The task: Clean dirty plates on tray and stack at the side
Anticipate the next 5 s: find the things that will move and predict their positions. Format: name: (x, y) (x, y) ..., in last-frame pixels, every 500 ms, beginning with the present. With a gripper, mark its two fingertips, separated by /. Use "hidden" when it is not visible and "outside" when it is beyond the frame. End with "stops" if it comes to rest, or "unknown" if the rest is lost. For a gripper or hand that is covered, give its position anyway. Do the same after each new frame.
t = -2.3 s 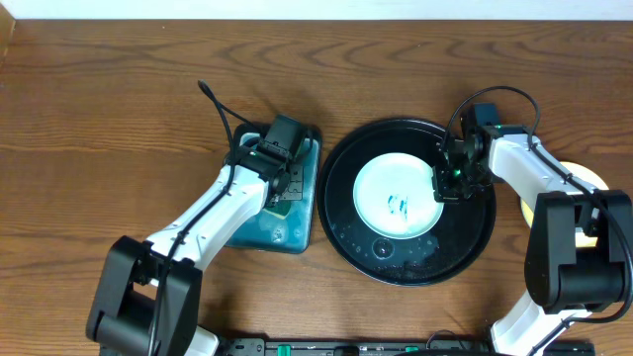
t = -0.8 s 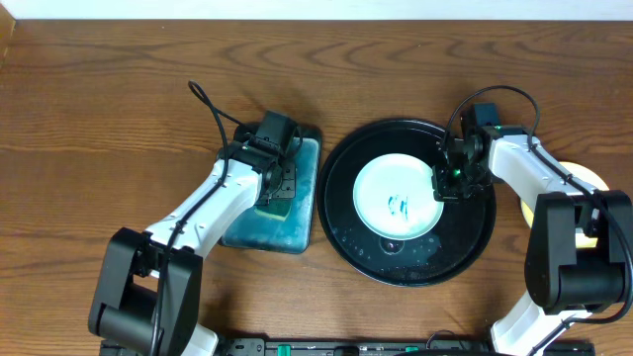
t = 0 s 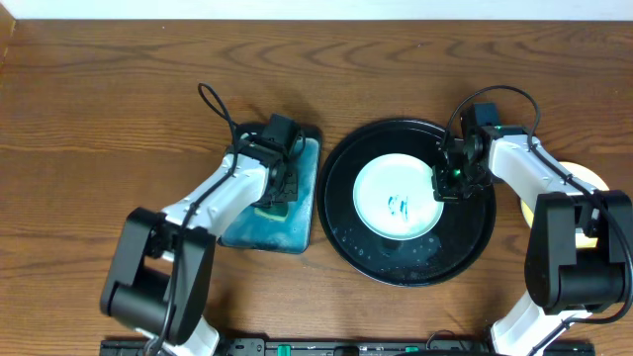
green and yellow sponge: (275, 196) (276, 190) (276, 196) (277, 195) (278, 194) (279, 193) (275, 178) (269, 157) (265, 135) stops
robot's left gripper: (274, 193)/(277, 193) (274, 184)/(276, 184) (275, 194)/(277, 194) (275, 178)/(278, 178) (277, 181)/(280, 181) (278, 191)/(281, 191) (278, 174)/(280, 173) (267, 160)/(269, 160) (261, 137)/(264, 137) (257, 125)/(260, 125) (260, 128)/(262, 128)

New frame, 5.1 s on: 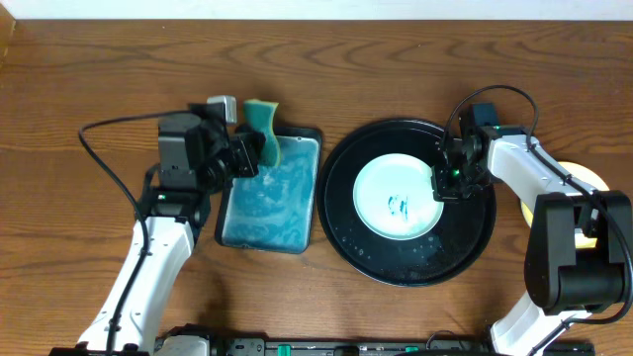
green and yellow sponge: (262, 133) (261, 136) (259, 129) (258, 128) (258, 129) (256, 129) (255, 129) (257, 137) (263, 152) (269, 167) (263, 177)
robot's left gripper: (260, 138)/(262, 138) (260, 139)/(262, 139) (257, 132)/(260, 132) (257, 132)/(260, 132) (257, 132)/(260, 132) (257, 132)/(259, 132) (254, 134)/(256, 133) (254, 134)/(256, 133) (255, 139)/(257, 138) (268, 166)/(270, 165) (258, 178)/(261, 178)

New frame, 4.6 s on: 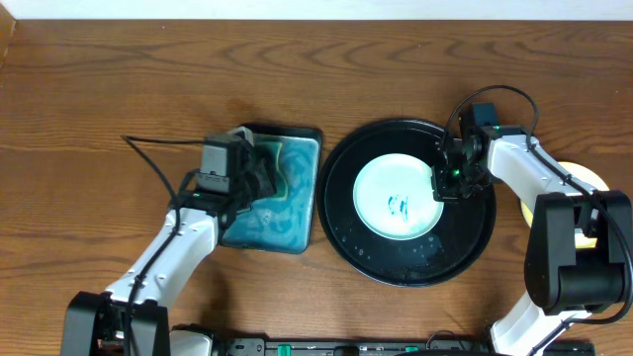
green and yellow sponge: (270, 170) (261, 179) (280, 182) (352, 172) (387, 195) (386, 201) (366, 188) (393, 208) (366, 197) (371, 190) (380, 203)
pale green plate: (399, 197) (399, 197) (399, 197) (391, 201) (384, 205) (378, 205) stops
robot's left gripper: (268, 174)/(271, 174) (256, 178)/(259, 178) (275, 180)/(278, 180) (354, 174)/(356, 174) (394, 198)/(397, 199) (379, 204)/(382, 204) (361, 190)/(363, 190) (392, 208)/(394, 209) (358, 199)/(361, 199) (367, 189)/(369, 190) (370, 205)/(373, 205)
robot's right gripper: (439, 198)/(439, 198) (439, 198)/(439, 198) (438, 198)/(438, 198) (428, 199)/(428, 199) (423, 201)/(423, 201) (418, 202)/(418, 202) stops

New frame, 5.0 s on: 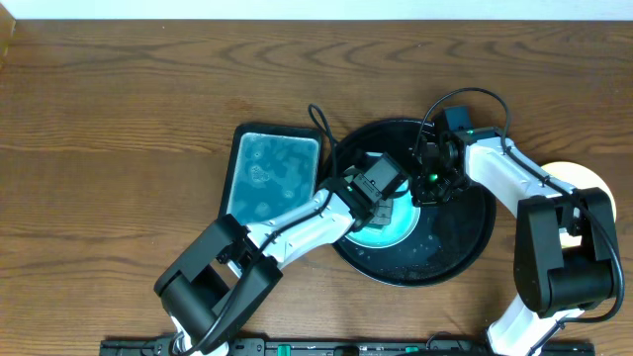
green and yellow sponge: (380, 203) (342, 183) (297, 183) (276, 193) (275, 201) (275, 201) (276, 198) (276, 194) (276, 191) stops
pale green plate: (376, 205) (375, 205) (375, 205) (377, 197) (380, 185) (407, 186) (427, 166) (432, 153) (437, 140) (439, 134) (439, 134)
robot's left gripper: (370, 205)/(373, 205) (350, 184)/(353, 184) (281, 172)/(284, 172) (271, 196)/(274, 196) (273, 200)/(275, 200) (273, 199)/(276, 199) (275, 196)/(278, 196) (275, 196)/(278, 196) (278, 189)/(281, 190) (294, 181)/(297, 181) (266, 188)/(268, 188)
robot's right gripper: (416, 203)/(416, 203) (412, 204)/(419, 203) (413, 203)/(416, 203) (414, 202)/(414, 202) (424, 178)/(424, 178) (449, 179)/(449, 179) (472, 162)/(472, 162) (475, 144)/(475, 144) (471, 133)/(471, 133) stops

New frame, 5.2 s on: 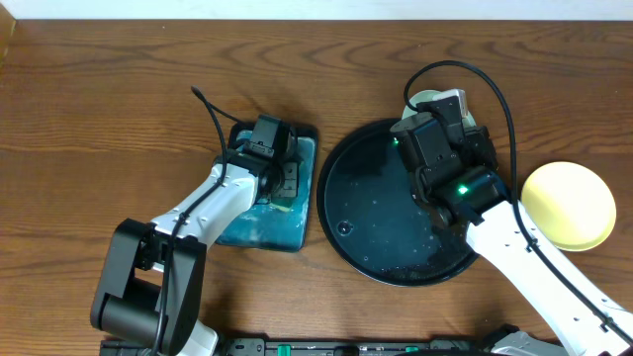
pale green plate: (439, 134) (439, 134) (439, 134) (440, 135) (446, 134) (467, 129) (477, 128) (475, 130) (479, 146) (536, 168) (563, 191)
robot's left gripper: (282, 182)/(284, 182) (280, 186)/(282, 186) (274, 184)/(277, 184) (266, 187)/(286, 187) (251, 188)/(287, 189) stops
robot's right gripper: (476, 131)/(476, 131) (476, 131)/(476, 131) (476, 132)/(476, 132) (476, 132)/(476, 132) (475, 131)/(475, 131) (501, 114)/(501, 114) (500, 115)/(500, 115) (497, 118)/(497, 118) (529, 153)/(529, 153) (586, 199)/(586, 199) (596, 228)/(596, 228)

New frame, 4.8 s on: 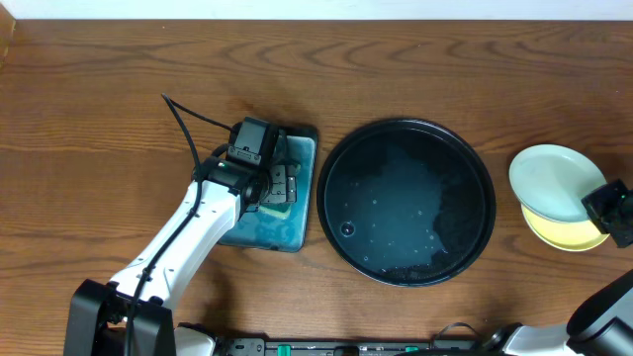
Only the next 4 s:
pale green plate: (558, 184) (570, 201) (573, 210) (567, 205) stops
robot's left gripper: (250, 185)/(290, 186) (250, 185)/(290, 186) (250, 184)/(290, 185) (250, 184)/(290, 185) (251, 182)/(291, 183) (223, 190)/(264, 186) (207, 203)/(250, 196) (200, 214)/(243, 210) (199, 214)/(243, 210)
robot's right gripper: (594, 217)/(594, 217) (589, 233)/(596, 247) (580, 224)/(592, 251) (586, 213)/(598, 240) (555, 165)/(582, 197) (455, 154)/(500, 164) (463, 153)/(514, 161) (479, 189)/(536, 195) (482, 195)/(539, 201)

